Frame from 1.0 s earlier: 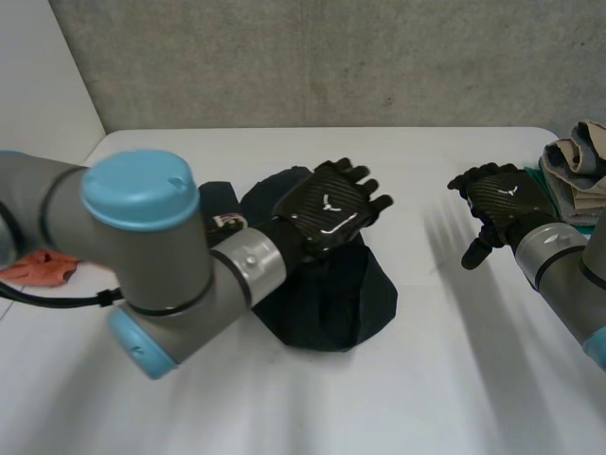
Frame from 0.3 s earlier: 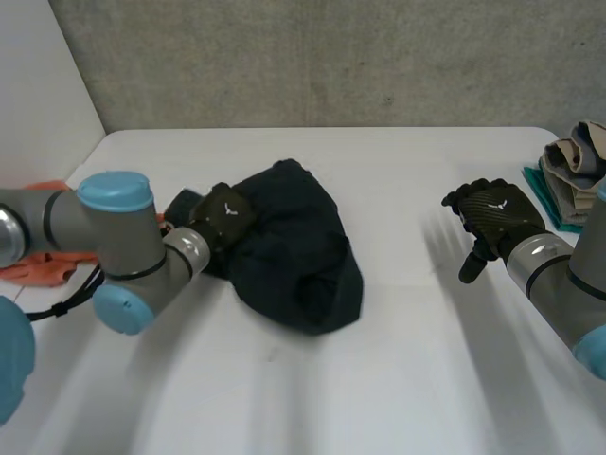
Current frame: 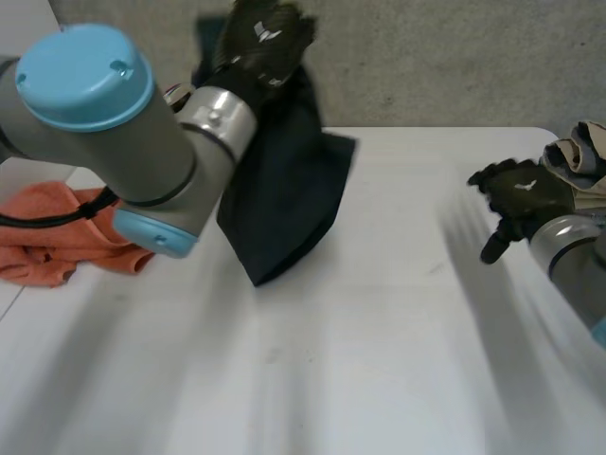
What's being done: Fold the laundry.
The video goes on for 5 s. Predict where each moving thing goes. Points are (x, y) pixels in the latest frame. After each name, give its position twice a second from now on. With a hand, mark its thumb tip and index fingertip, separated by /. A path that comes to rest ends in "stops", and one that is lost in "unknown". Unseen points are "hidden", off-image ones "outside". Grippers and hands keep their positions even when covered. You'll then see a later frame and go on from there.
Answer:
black shorts: (276, 156) (333, 318) (317, 303) (375, 265) (388, 276) (397, 280) (400, 272) (387, 213) (374, 154) (372, 180) (371, 206)
left robot hand: (284, 90)/(305, 59) (339, 289)/(367, 263) (312, 270)/(339, 237) (282, 237)/(309, 206) (256, 275)/(301, 212) (268, 218)/(314, 139) (283, 229)/(326, 172) (274, 210)/(303, 167) (264, 191)/(279, 163) (270, 219)/(287, 188) (277, 246)/(295, 214)
right robot hand: (486, 261)/(469, 183) (482, 246)/(447, 175) (331, 277)/(312, 252) (426, 287)/(404, 251) (470, 289)/(430, 229) (486, 233)/(451, 177) (458, 263)/(429, 249) (459, 241)/(435, 221) (460, 220)/(441, 194) (450, 200)/(431, 178) (441, 179)/(422, 161)

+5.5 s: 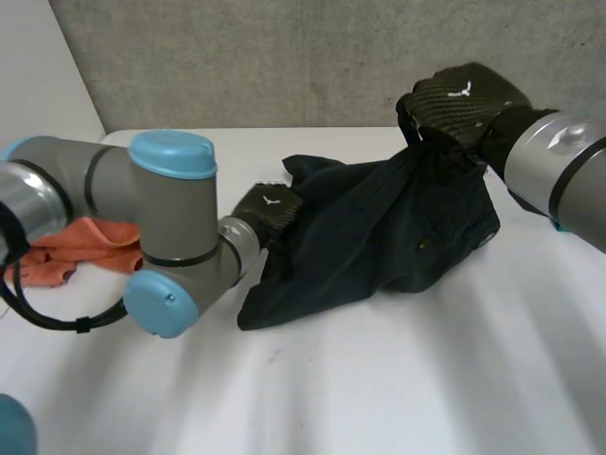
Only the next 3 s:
black shorts: (369, 232) (350, 142) (331, 51) (336, 161) (350, 234) (353, 237) (343, 265)
left robot hand: (283, 274)/(303, 239) outside outside (214, 335)/(241, 290) (227, 326)/(264, 254) (240, 309)/(266, 273) (206, 336)/(234, 301)
right robot hand: (431, 159)/(412, 144) outside outside (441, 297)/(418, 277) (450, 295)/(427, 270) (447, 278)/(428, 254) (461, 334)/(437, 310)

